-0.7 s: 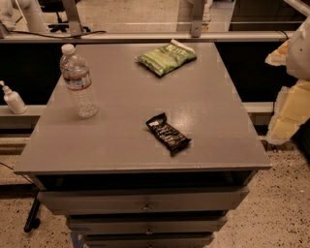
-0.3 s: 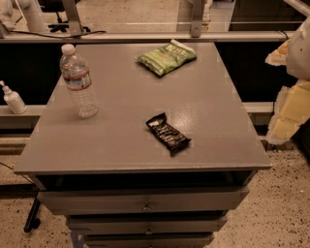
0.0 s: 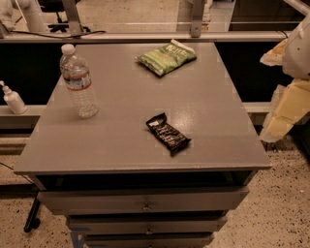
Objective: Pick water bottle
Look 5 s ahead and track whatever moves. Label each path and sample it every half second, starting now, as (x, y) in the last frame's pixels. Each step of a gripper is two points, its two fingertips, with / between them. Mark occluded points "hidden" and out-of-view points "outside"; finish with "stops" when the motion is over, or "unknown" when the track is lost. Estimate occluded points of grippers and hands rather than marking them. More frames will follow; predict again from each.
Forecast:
clear plastic water bottle: (79, 82) (79, 82) (79, 82) (79, 82) (79, 82) (79, 82) (79, 82) (79, 82) (78, 81) (79, 79) (84, 74)
robot gripper: (266, 138)/(262, 60) (217, 127)/(219, 62) (182, 121)/(189, 61) (153, 116)/(166, 57) (124, 110)/(142, 53) (102, 111)/(123, 58) (84, 108)/(107, 60) (70, 107)/(93, 63) (64, 100)/(80, 69) (64, 93)/(74, 73) (70, 87)/(77, 70)

